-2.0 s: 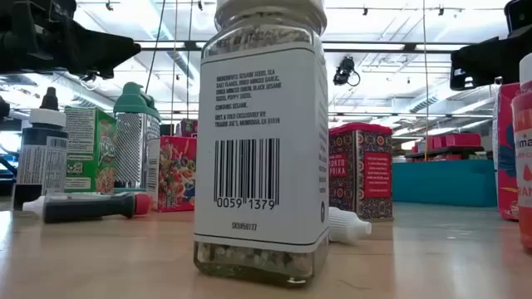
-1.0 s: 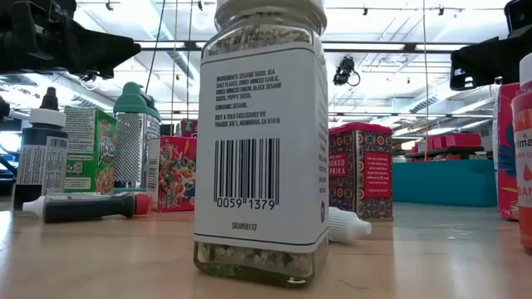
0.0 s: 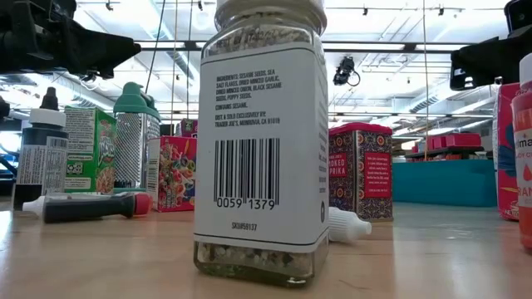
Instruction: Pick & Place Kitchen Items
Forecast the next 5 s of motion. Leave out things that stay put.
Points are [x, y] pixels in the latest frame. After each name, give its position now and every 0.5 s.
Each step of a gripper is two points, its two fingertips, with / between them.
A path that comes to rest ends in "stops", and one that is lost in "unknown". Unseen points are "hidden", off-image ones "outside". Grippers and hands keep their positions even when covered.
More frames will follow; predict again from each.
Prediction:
robot's left gripper: [141, 49]/[134, 45] [141, 49]/[134, 45] [141, 49]/[134, 45] [141, 49]/[134, 45] [141, 49]/[134, 45] [141, 49]/[134, 45] [141, 43]/[134, 38] [140, 36]/[133, 30] [137, 33]/[128, 25] stops

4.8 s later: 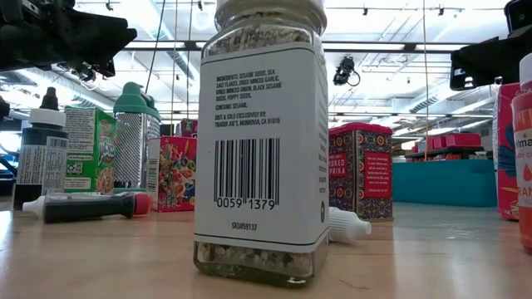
robot's left gripper: [137, 34]/[129, 26] [137, 34]/[129, 26] [137, 33]/[128, 25] [140, 35]/[132, 25] [164, 41]/[156, 26] [200, 83]/[201, 78] [190, 129]/[198, 126] [189, 136]/[193, 135] [200, 119]/[200, 119] [201, 119]/[203, 119] [193, 133]/[197, 130]
robot's right gripper: [460, 54]/[452, 57] [460, 54]/[452, 57] [460, 54]/[452, 57] [475, 48]/[465, 51] [451, 40]/[444, 44] [449, 1]/[443, 6] outside stops

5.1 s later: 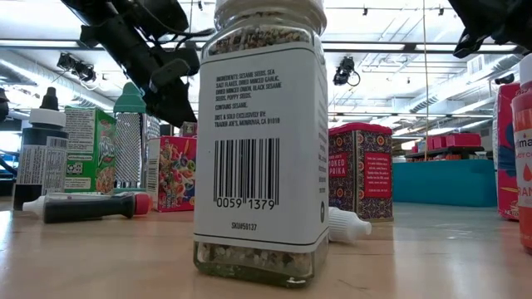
purple cereal box: [196, 155] [198, 155] [201, 120] [187, 155] [180, 157] [173, 159] [165, 160] [162, 161] stops
metal grater with teal handle: [136, 140] [136, 140] [136, 140] [136, 140] [131, 140] [127, 140] [122, 140] stops
robot's left gripper: [193, 135]/[196, 133] [201, 131]/[201, 131] [199, 86]/[199, 86] [183, 123]/[183, 123] [173, 131]/[173, 131] [170, 133]/[171, 133] [155, 132]/[158, 131] [135, 137]/[144, 137] [131, 121]/[140, 122] [105, 100]/[111, 95] [92, 94]/[97, 90]
robot's right gripper: outside outside outside outside outside outside outside outside outside outside/[424, 8] outside/[370, 9]

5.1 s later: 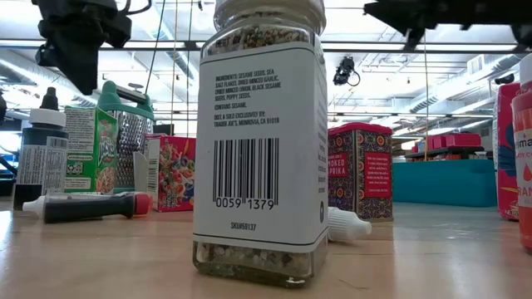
green cereal box: [90, 154] [90, 154] [91, 154] [103, 155] [154, 130] [184, 121] [190, 142] hidden hidden hidden hidden
robot's left gripper: [86, 94]/[91, 88] [73, 113]/[85, 107] [77, 126]/[86, 121] [109, 118]/[109, 117] [152, 87]/[152, 87] [178, 83]/[178, 83] [176, 118]/[176, 118] [167, 129]/[170, 129] [163, 129]/[169, 130] [201, 74]/[204, 72] [222, 37]/[221, 31]
robot's right gripper: outside/[361, 7] [345, 5]/[346, 15] [344, 7]/[346, 16] [344, 7]/[346, 16] [344, 7]/[346, 16] [345, 4]/[347, 14] [345, 2]/[347, 12] [345, 1]/[347, 12] [345, 1]/[347, 12] [345, 2]/[347, 12] [344, 6]/[346, 17]

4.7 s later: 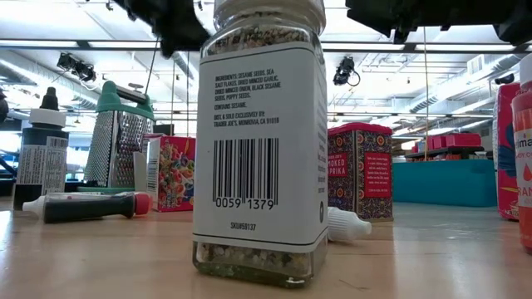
red cereal box: [175, 174] [175, 174] [176, 174] [176, 174] [177, 173] [183, 173] [188, 172] [191, 173] [192, 174] [193, 172] [192, 179]
robot's left gripper: [219, 49]/[220, 45] [224, 54]/[224, 48] [233, 135]/[235, 128] [226, 171]/[228, 165] [227, 133]/[226, 123] [229, 155]/[227, 151] [227, 145]/[227, 145] [225, 100]/[225, 99] [238, 119]/[228, 115] [238, 144]/[223, 141] [238, 163]/[228, 160]

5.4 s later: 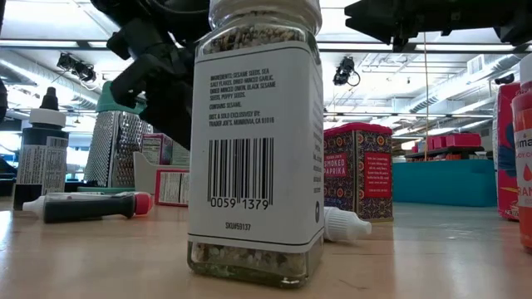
red cereal box: [190, 185] [190, 185] [197, 182] [204, 187] hidden hidden hidden hidden hidden hidden hidden
robot's left gripper: [229, 159]/[206, 155] [237, 159]/[209, 157] [242, 172]/[219, 179] [248, 168]/[227, 177] [256, 156]/[247, 169] [257, 149]/[257, 161] [246, 162]/[249, 170] [235, 175]/[243, 174] [228, 180]/[236, 181] [231, 175]/[235, 176] [243, 143]/[246, 142]

